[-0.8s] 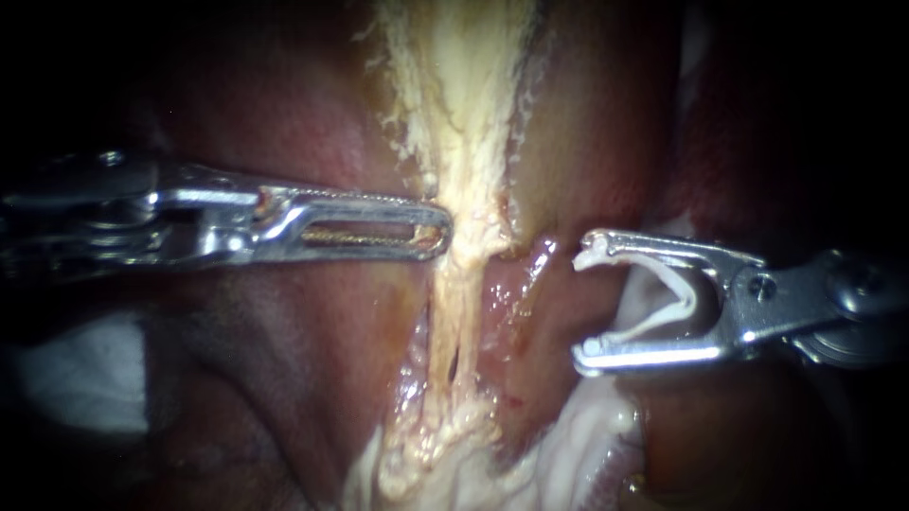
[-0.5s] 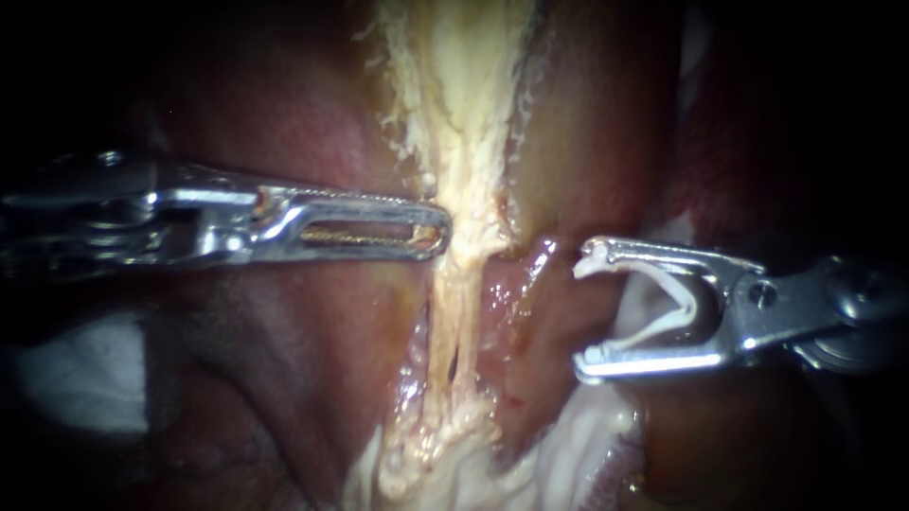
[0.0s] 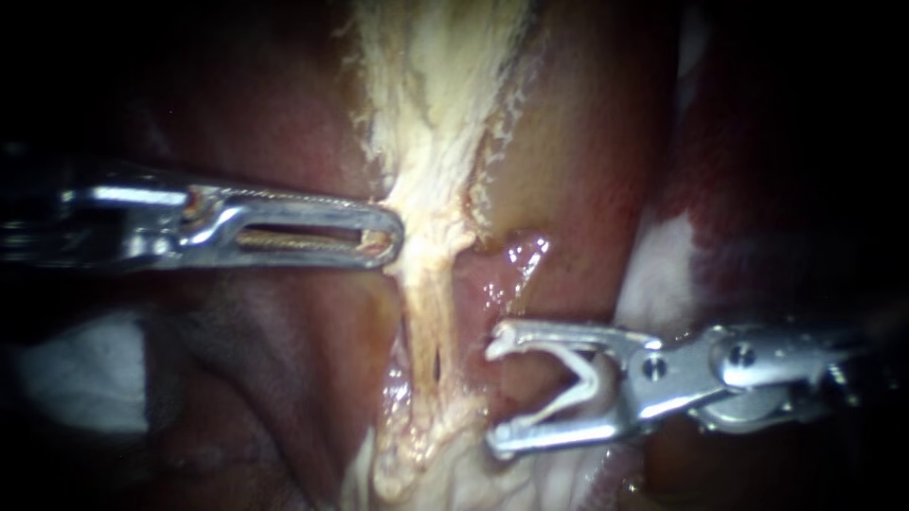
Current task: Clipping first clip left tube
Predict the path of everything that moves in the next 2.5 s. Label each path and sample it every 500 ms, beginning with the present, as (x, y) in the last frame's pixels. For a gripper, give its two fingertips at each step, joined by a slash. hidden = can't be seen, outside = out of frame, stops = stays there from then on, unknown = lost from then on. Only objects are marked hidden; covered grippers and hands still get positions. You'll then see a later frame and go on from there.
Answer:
white surgical clip: (550, 386) (453, 420) (447, 406) (430, 400) (418, 453) (382, 453)
pale gallbladder with tubes: (436, 170) (420, 176) (418, 181) stops
left gripper: (402, 236)/(393, 244) (365, 250)/(355, 258) (364, 263)/(354, 270) stops
right gripper: (496, 331)/(489, 446) (408, 373)/(401, 476) (403, 358)/(395, 458) (393, 352)/(374, 449) (365, 409)/(364, 505) (325, 414)/(327, 501)

